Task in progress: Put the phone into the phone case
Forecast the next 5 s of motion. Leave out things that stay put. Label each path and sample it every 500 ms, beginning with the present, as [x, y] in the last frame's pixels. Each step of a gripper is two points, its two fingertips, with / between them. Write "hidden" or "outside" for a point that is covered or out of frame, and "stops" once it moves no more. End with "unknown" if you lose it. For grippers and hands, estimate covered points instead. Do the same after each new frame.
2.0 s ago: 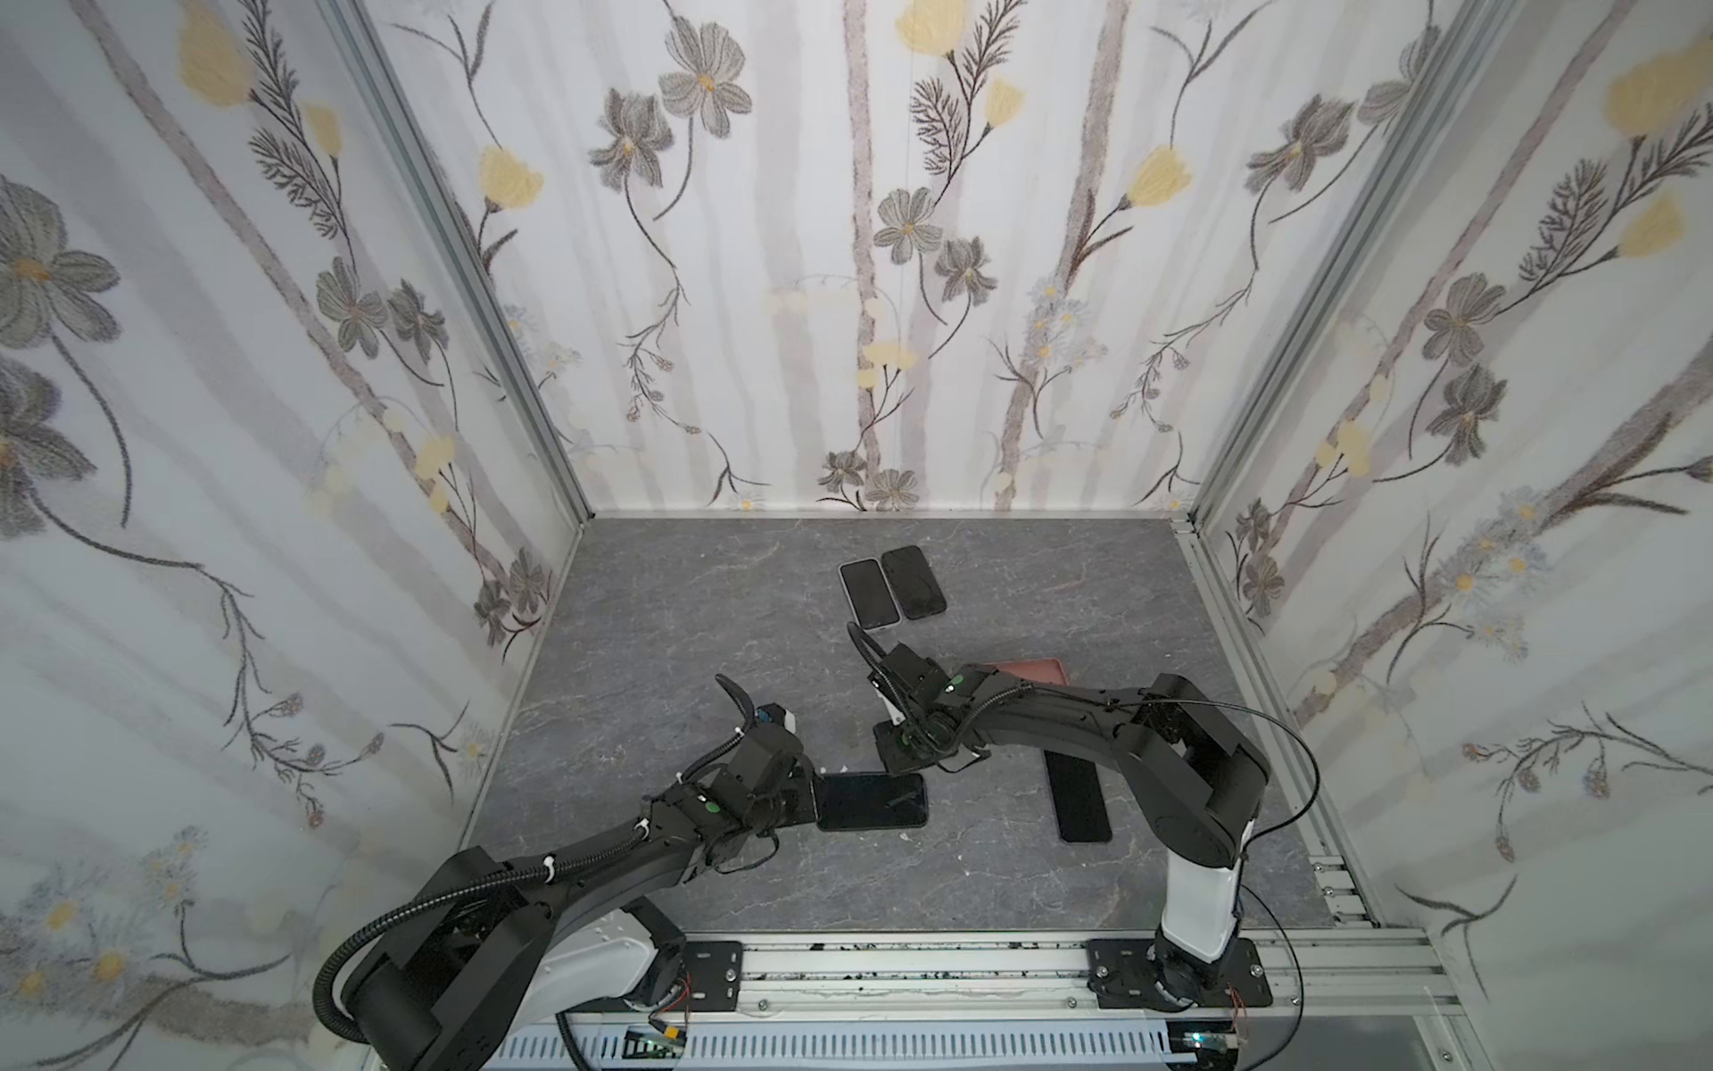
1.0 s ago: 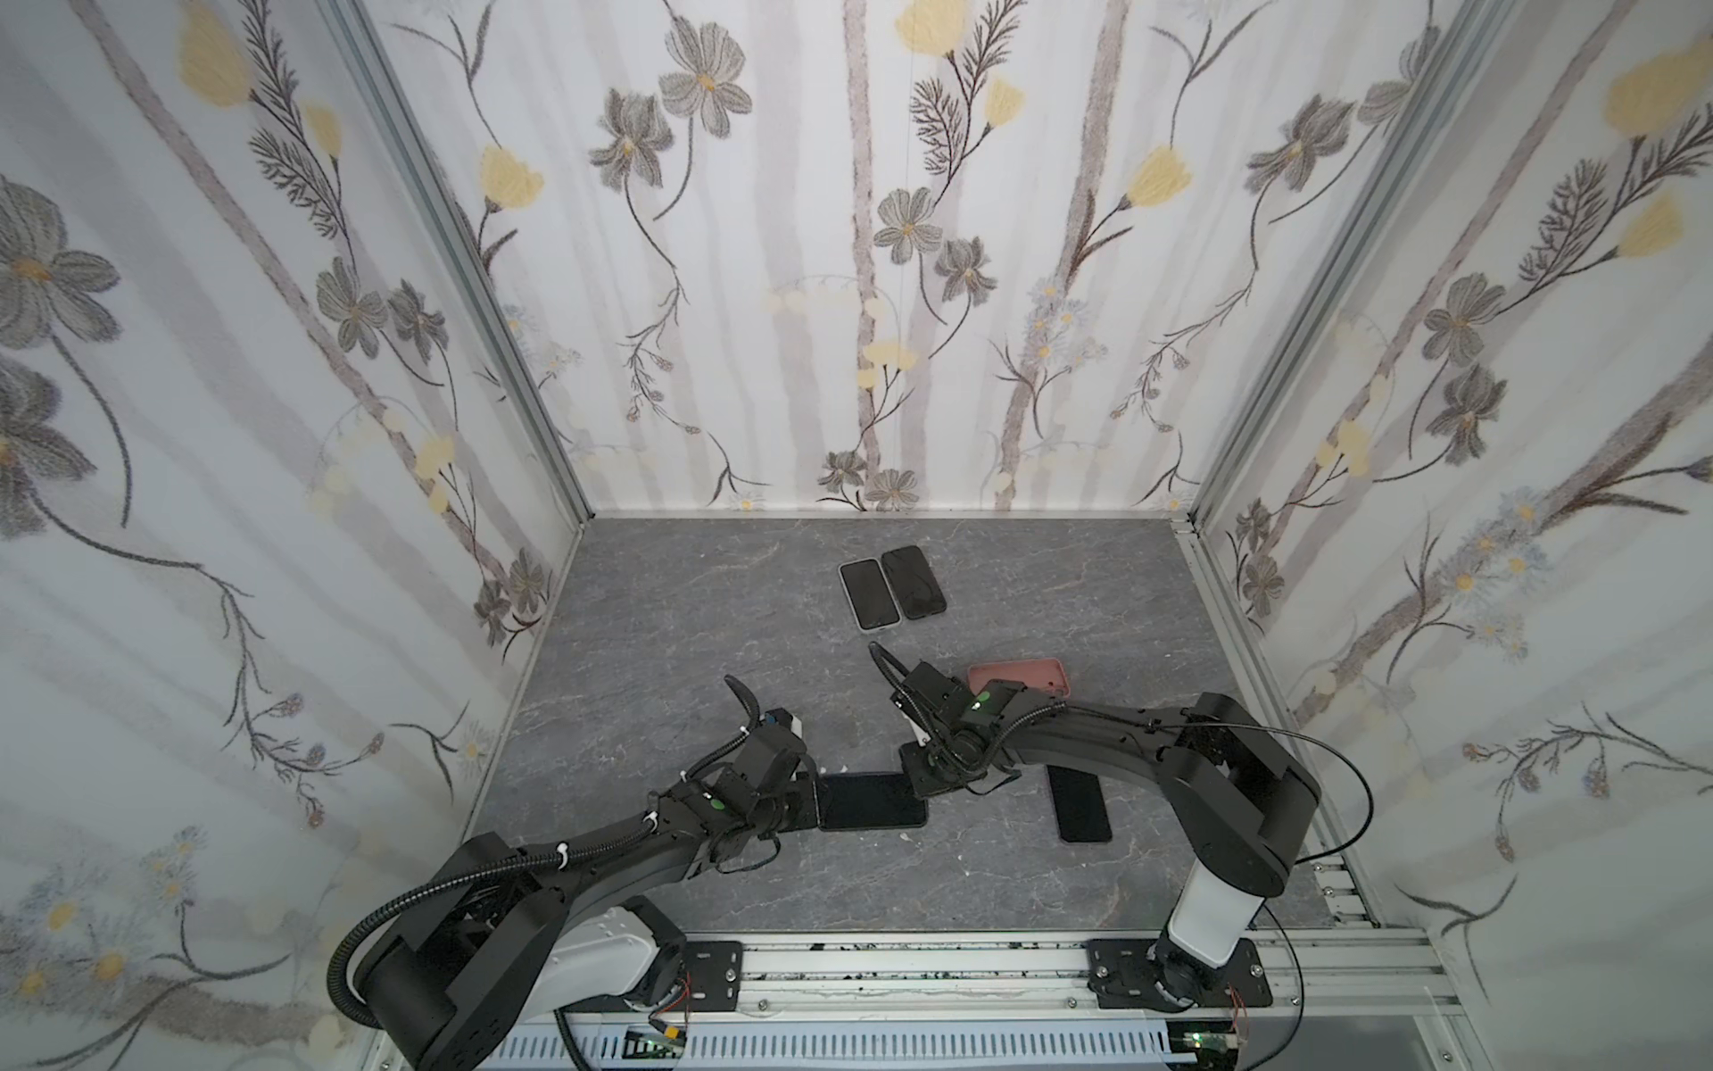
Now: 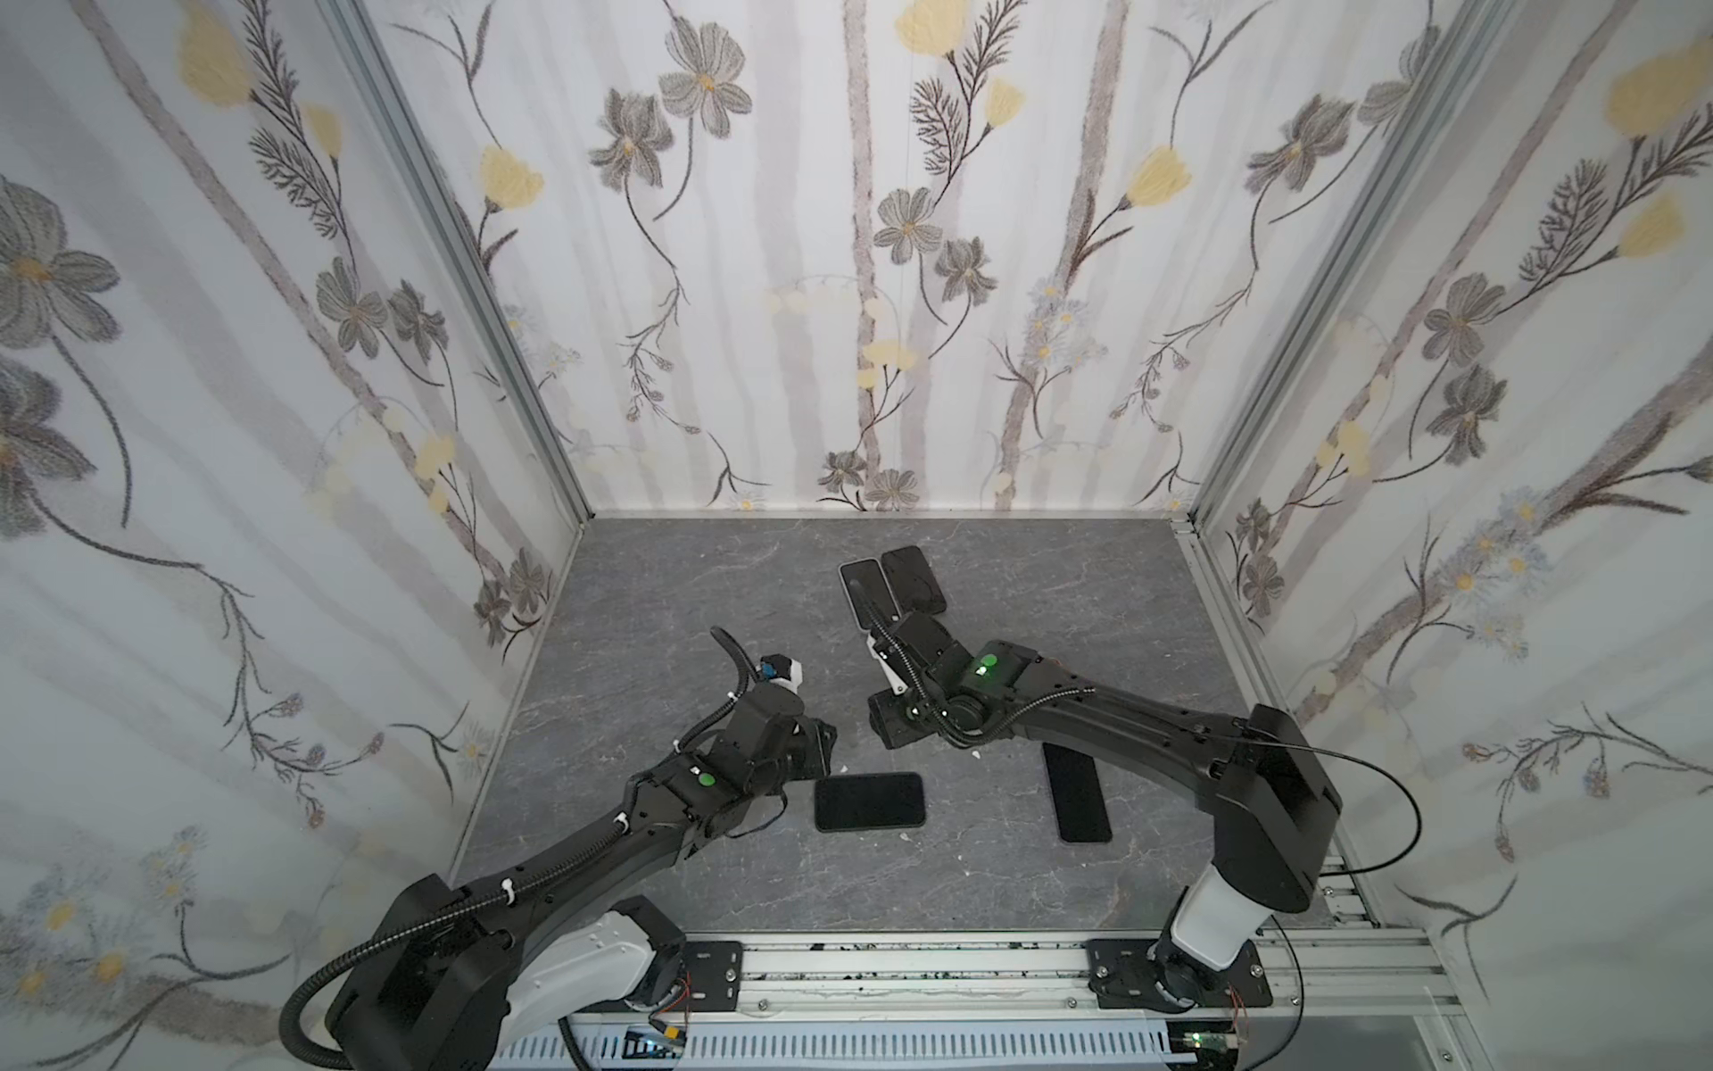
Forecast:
black phone in black case: [870, 801] [870, 801] [870, 801] [870, 801] [860, 789] [829, 746] [794, 696] [794, 668] stops
left gripper: [835, 731]/[830, 771] [816, 712]/[804, 765] [813, 729]/[803, 779] [791, 722]/[783, 778] [758, 699]/[754, 765] [750, 696]/[752, 759] [749, 696]/[752, 758] [749, 692]/[752, 758] [780, 710]/[774, 774] [845, 755]/[819, 810] [861, 772]/[827, 826]
right gripper: [870, 704]/[886, 747] [864, 746]/[886, 787] [870, 772]/[881, 824] [874, 778]/[876, 835] [861, 764]/[859, 817] [835, 724]/[824, 768] [804, 676]/[784, 713] [811, 638]/[788, 672] [856, 632]/[846, 666] [937, 660]/[949, 697] [961, 666]/[968, 703]

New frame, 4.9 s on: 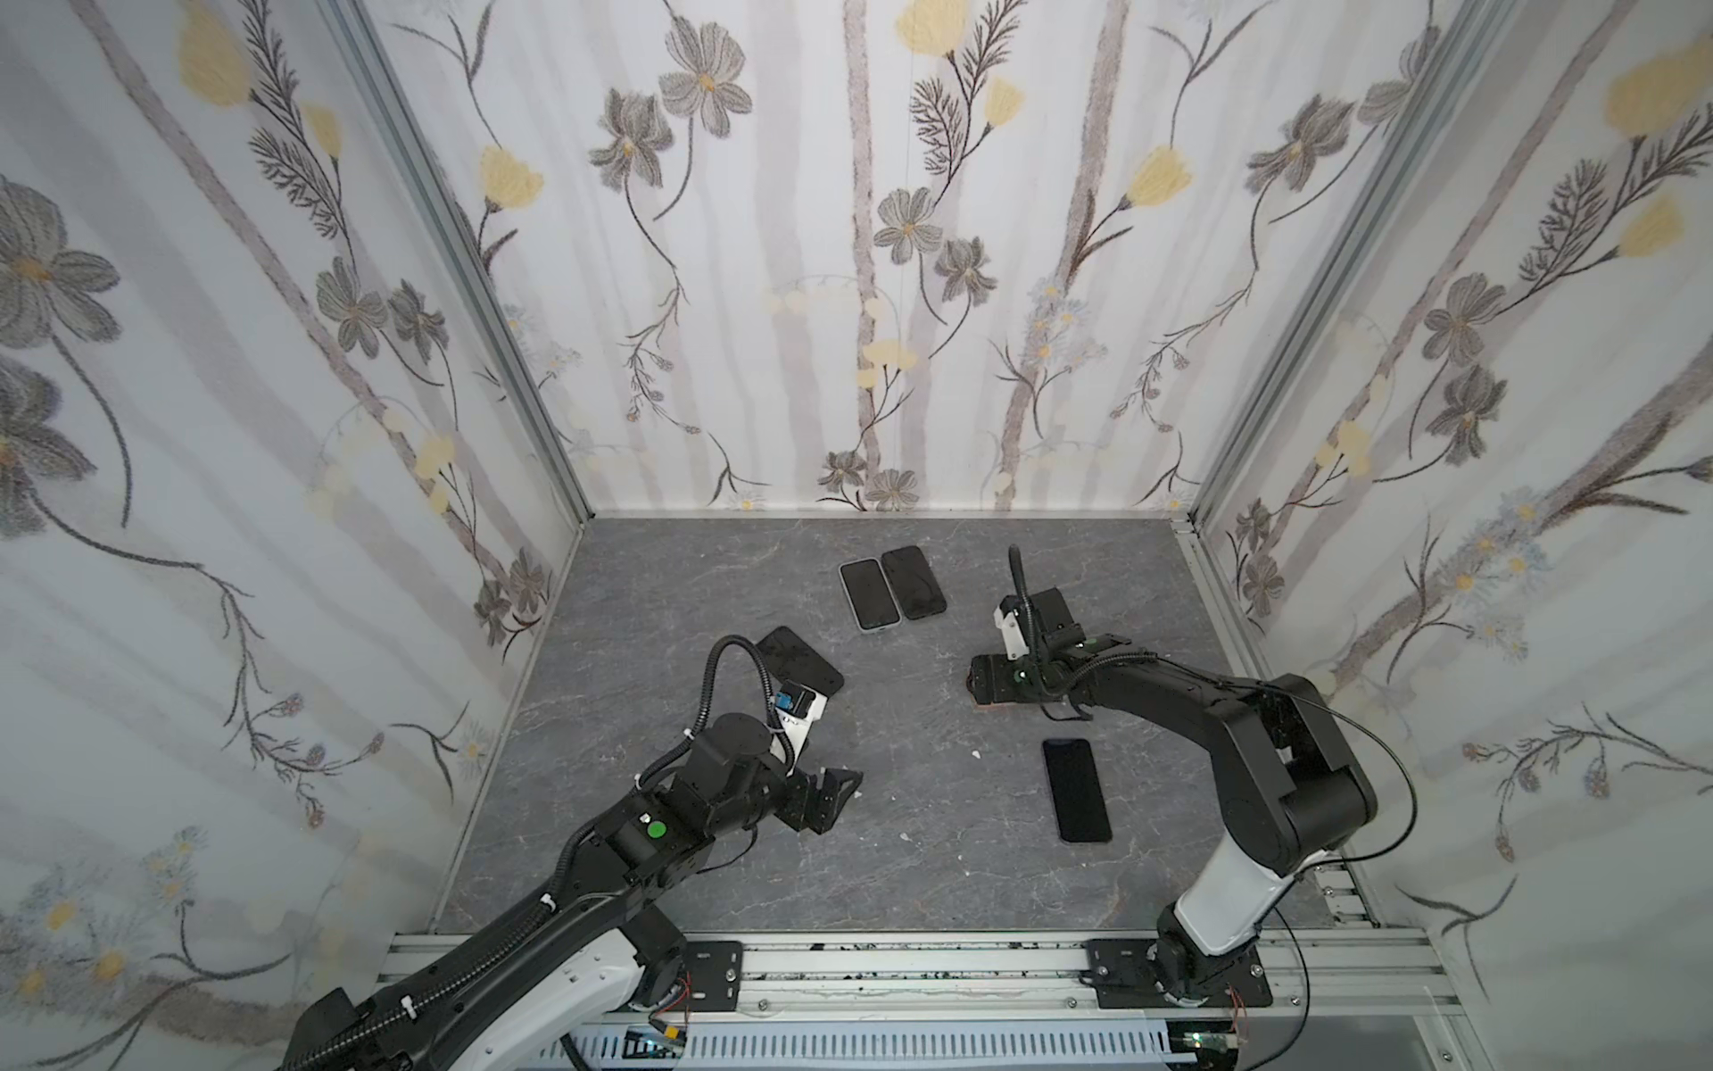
black phone with pale rim: [1076, 790] [1076, 790] [1076, 790] [1076, 790] [1076, 790] [1073, 789] [1042, 789] [958, 807] [898, 795] [856, 743] [819, 689]
left gripper: [862, 774]/[827, 827] [856, 766]/[824, 822] [855, 752]/[826, 809] [861, 744]/[835, 798] [881, 742]/[854, 790] [869, 741]/[843, 795] [870, 740]/[844, 792] [879, 744]/[859, 788] [869, 744]/[859, 774] [828, 707]/[822, 730] [779, 668]/[774, 687]
right gripper: [972, 664]/[977, 702] [921, 672]/[931, 707] [998, 702]/[1005, 745] [1044, 729]/[1047, 781] [1044, 750]/[1041, 814] [1037, 758]/[1034, 815] [1018, 756]/[1026, 816] [945, 797]/[967, 849] [882, 807]/[917, 849] [866, 771]/[902, 822] [864, 726]/[903, 790]

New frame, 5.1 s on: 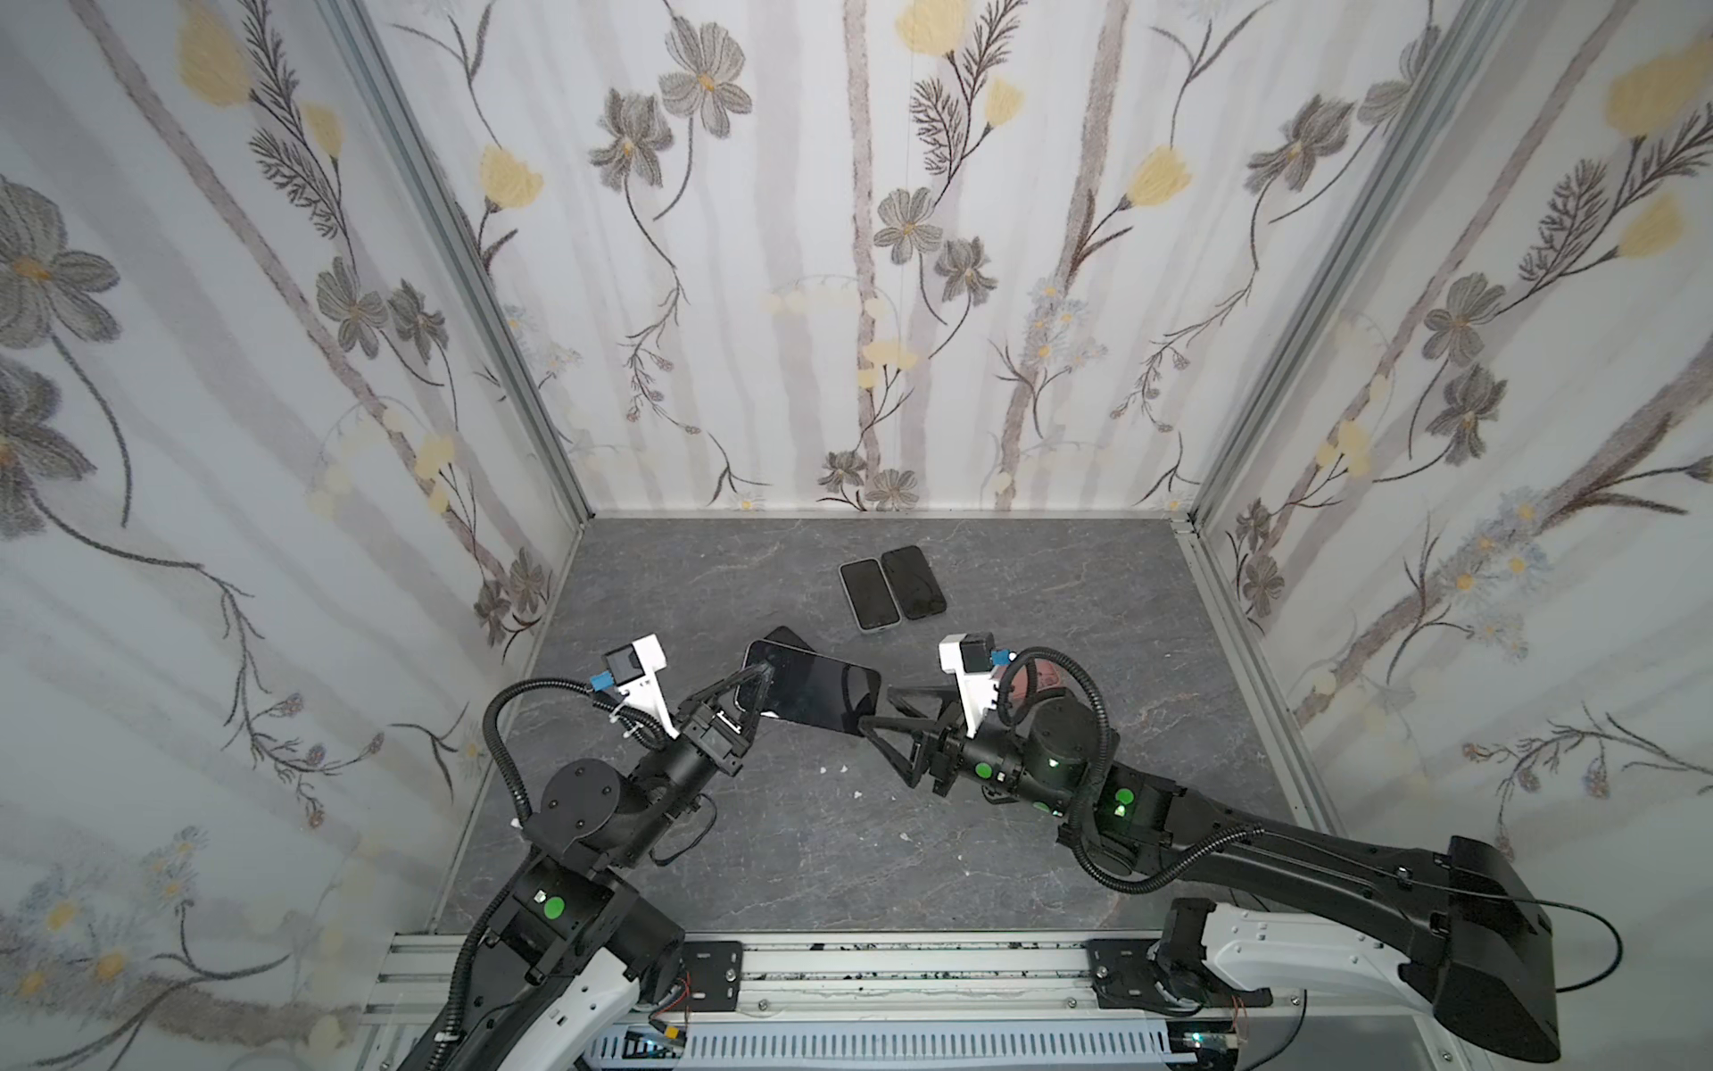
black phone with pale rim: [811, 685] [800, 683] [816, 699] [908, 643] [1070, 649] [1108, 694] [1102, 702] [1070, 690] [1037, 691] [1013, 704] [984, 735]
pink phone case: [1006, 680] [1006, 680] [1006, 680] [1006, 680] [1006, 680] [1006, 680] [1006, 680] [990, 682] [966, 710] [943, 756] [931, 779]
left gripper: [768, 667]/[763, 685] [747, 661]/[752, 680] [752, 677]/[766, 685] [741, 644]/[774, 652] [880, 637]/[872, 677] [982, 639]/[965, 677] [997, 644]/[984, 679] [984, 670]/[982, 712] [961, 713]/[958, 757] [934, 758]/[922, 802] [903, 791]/[890, 835]
right gripper: [867, 718]/[910, 785] [848, 699]/[859, 712] [843, 699]/[854, 712] [930, 652]/[943, 668] [1074, 662]/[1066, 691] [1123, 695]/[1109, 722] [1125, 698]/[1112, 726] [1094, 681]/[1082, 712] [1065, 680]/[1056, 713] [1046, 693]/[1040, 728] [1011, 720]/[1009, 756]

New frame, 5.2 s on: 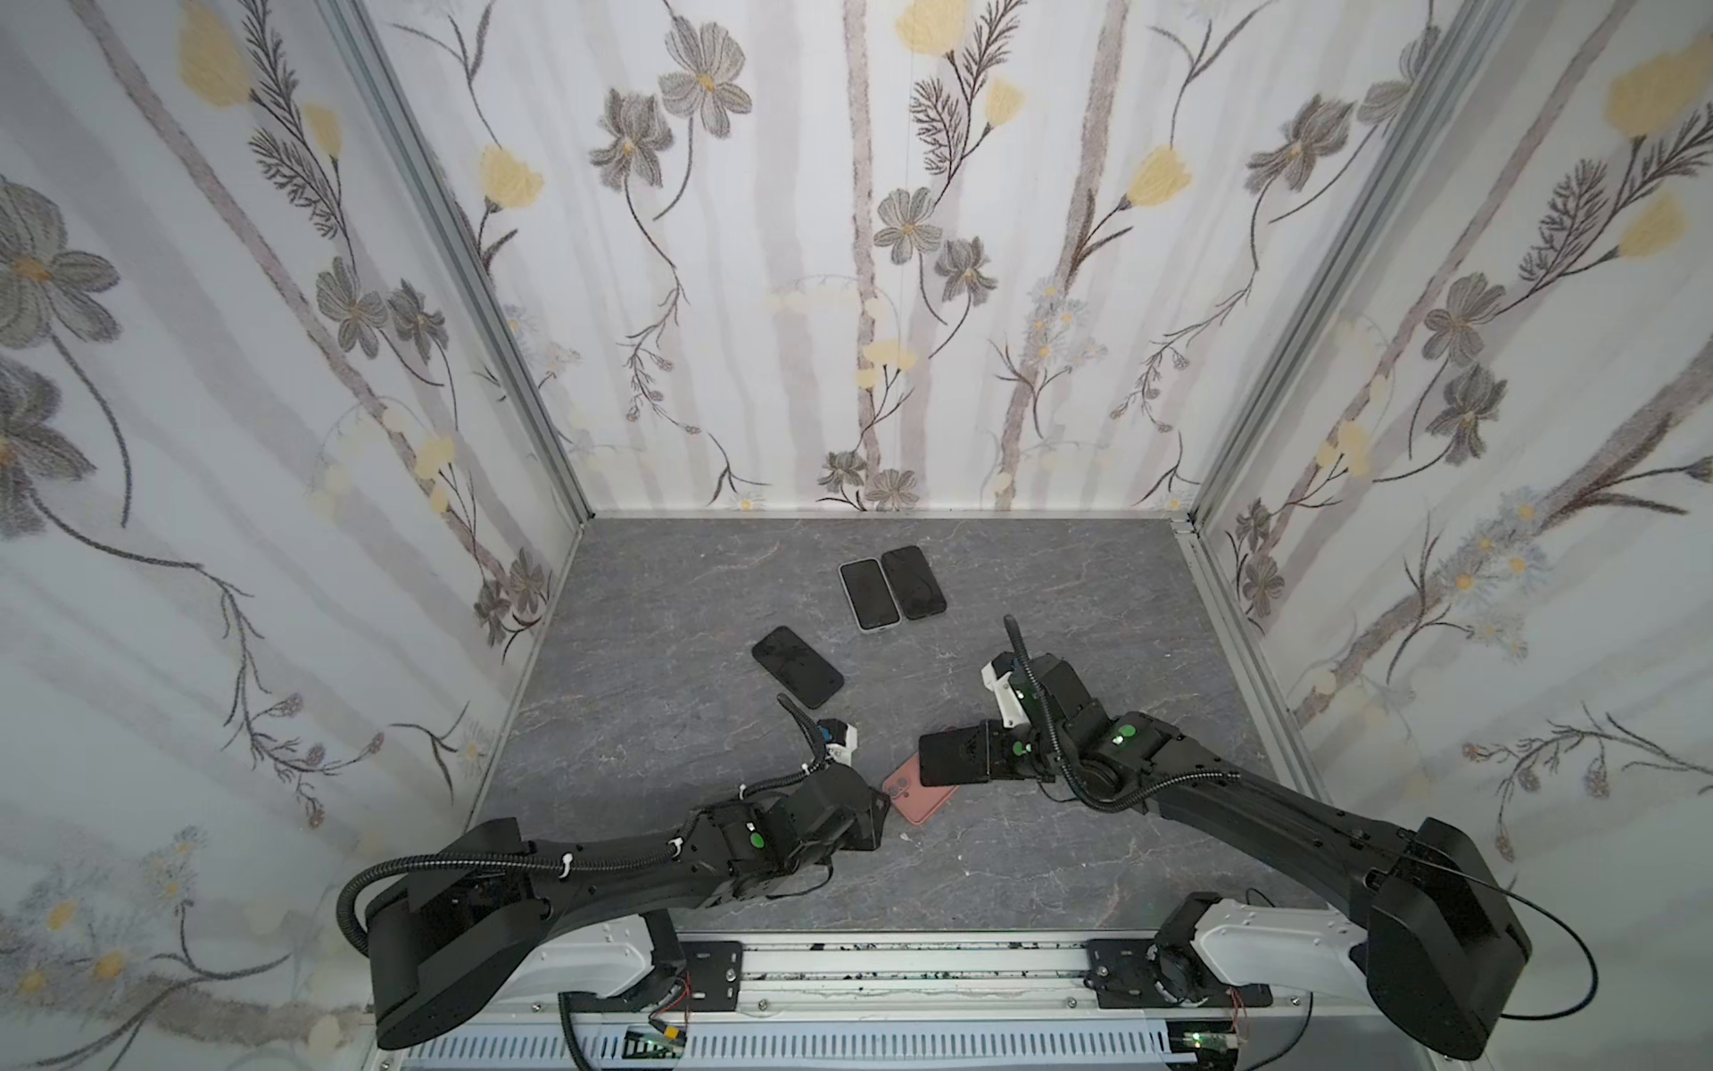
black phone with pale rim: [972, 752] [945, 771] [939, 782] [941, 783] [942, 782] [942, 784] [937, 787] [931, 792] [939, 795] [974, 794] [982, 798]
pink phone case: [929, 782] [916, 780] [932, 781] [940, 786] [943, 791] [944, 794] [942, 797] [937, 798] [939, 797] [974, 796] [982, 798]
left gripper: [889, 801]/[878, 846] [881, 801]/[873, 844] [887, 781]/[883, 822] [893, 772]/[891, 814] [898, 767]/[896, 810] [903, 764]/[900, 807] [895, 771]/[893, 815] [884, 784]/[882, 828] [884, 794]/[882, 835] [901, 796]/[890, 834] [921, 788]/[909, 826]
right gripper: [993, 734]/[993, 771] [968, 750]/[970, 789] [970, 759]/[973, 801] [979, 759]/[982, 802] [986, 758]/[989, 801] [989, 758]/[992, 801] [984, 758]/[988, 801] [972, 759]/[980, 800] [964, 761]/[976, 798] [981, 763]/[989, 798] [1004, 767]/[1011, 805]

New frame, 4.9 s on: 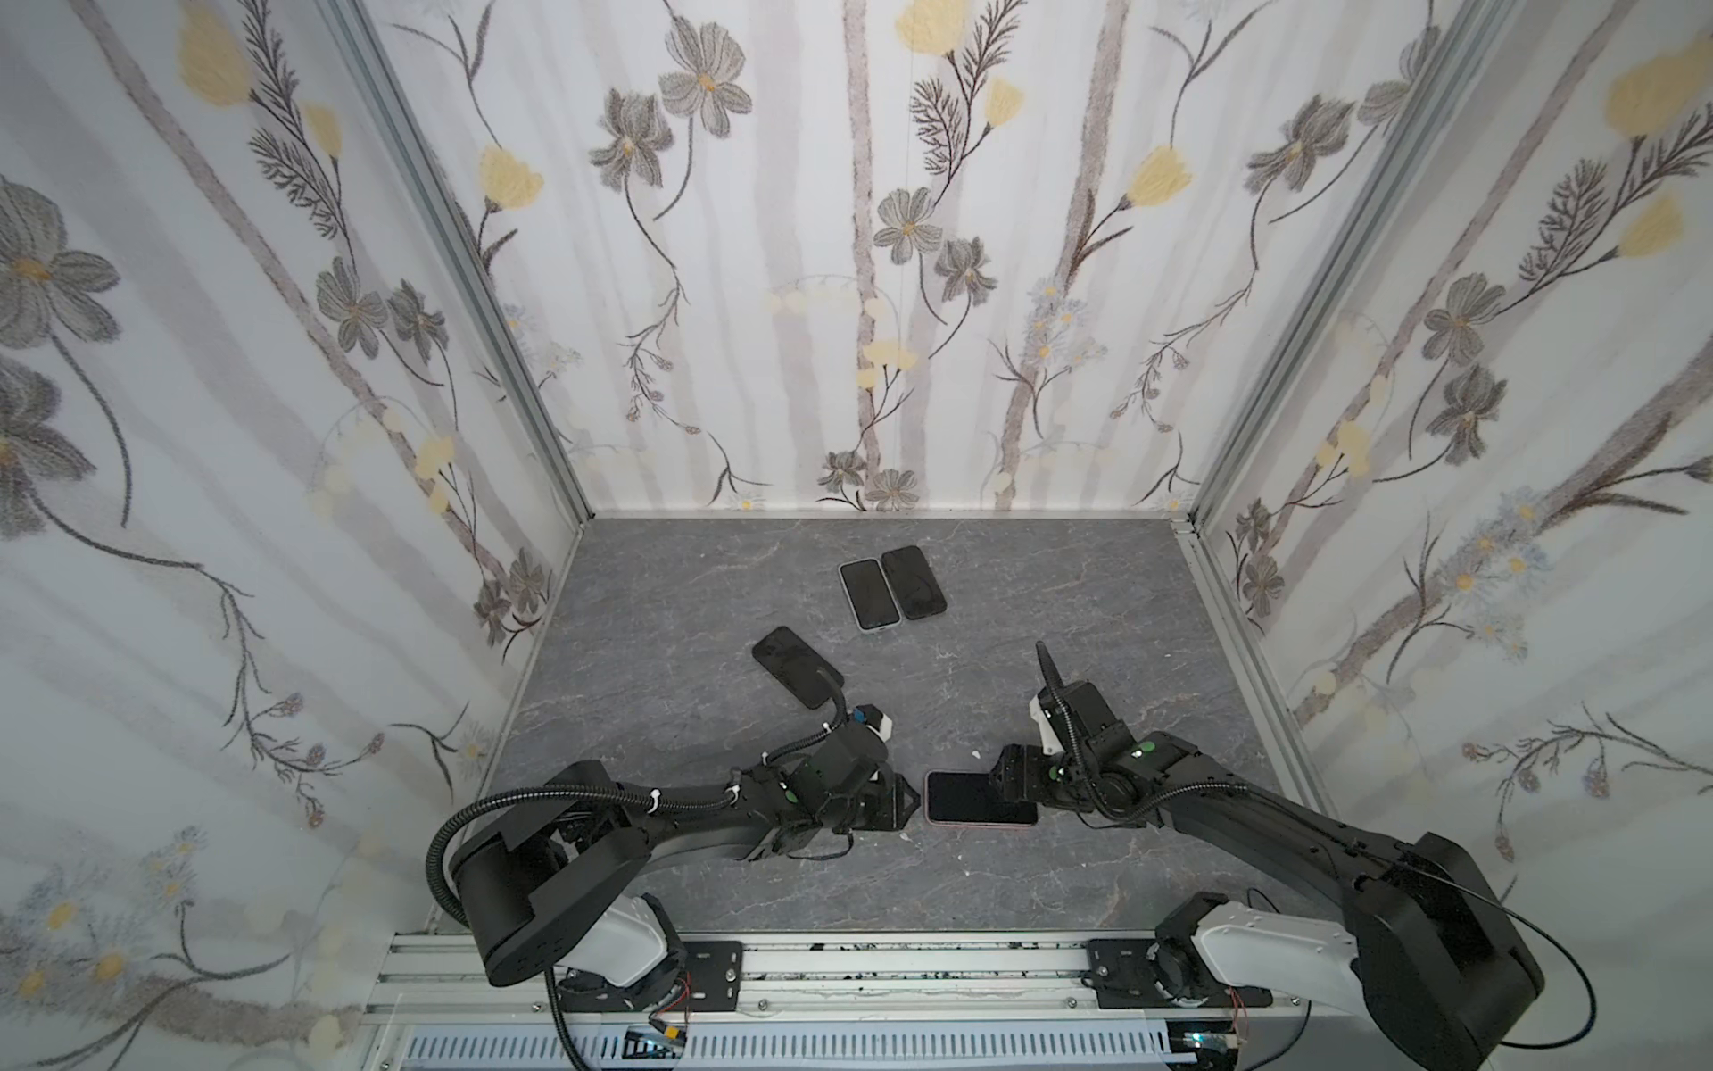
black phone with pale rim: [982, 798] [980, 798] [974, 795] [913, 806] [897, 814] stops
pink phone case: [982, 798] [980, 798] [974, 798] [913, 806] [897, 817] stops
left gripper: [918, 790]/[905, 827] [931, 779]/[926, 822] [921, 785]/[918, 830] [865, 814]/[865, 857] [838, 814]/[827, 857] [842, 816]/[838, 859] [843, 817]/[840, 859] [842, 812]/[837, 855] [841, 806]/[832, 849] [840, 801]/[827, 843] [838, 793]/[824, 838]
right gripper: [996, 763]/[1004, 801] [1036, 782]/[1038, 825] [1033, 774]/[1033, 817] [969, 776]/[972, 817] [956, 779]/[961, 822] [953, 786]/[963, 831] [947, 789]/[959, 833] [943, 775]/[958, 818] [940, 757]/[958, 800] [937, 739]/[958, 782] [942, 739]/[964, 782]

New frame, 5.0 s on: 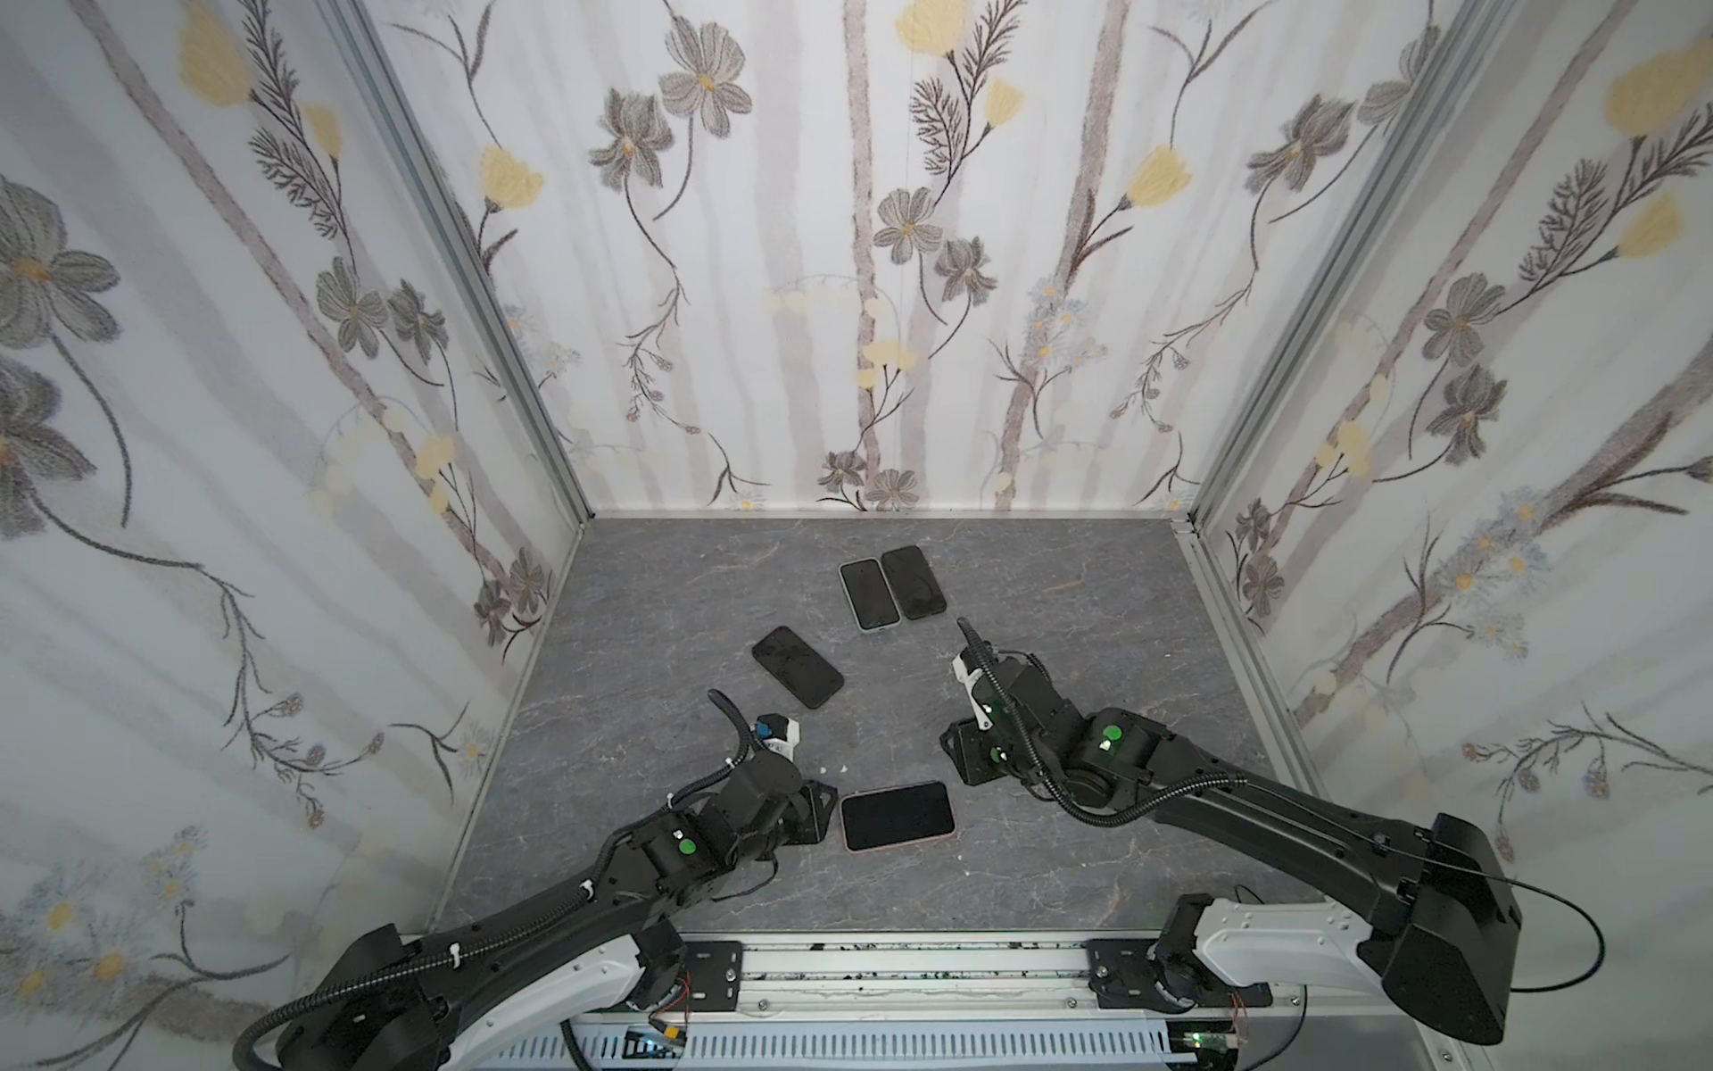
left gripper: [838, 793]/[824, 838] [832, 798]/[816, 846] [837, 799]/[824, 845] [842, 800]/[832, 844] [845, 801]/[837, 844] [840, 805]/[836, 847] [827, 788]/[824, 836] [809, 758]/[806, 815] [791, 729]/[788, 794] stops
right gripper: [942, 739]/[964, 782] [931, 742]/[953, 785] [935, 746]/[954, 789] [939, 751]/[955, 794] [940, 755]/[954, 798] [932, 753]/[945, 796] [925, 762]/[938, 807] [918, 778]/[931, 827] [911, 795]/[925, 847] [906, 798]/[913, 856] [909, 774]/[910, 827]

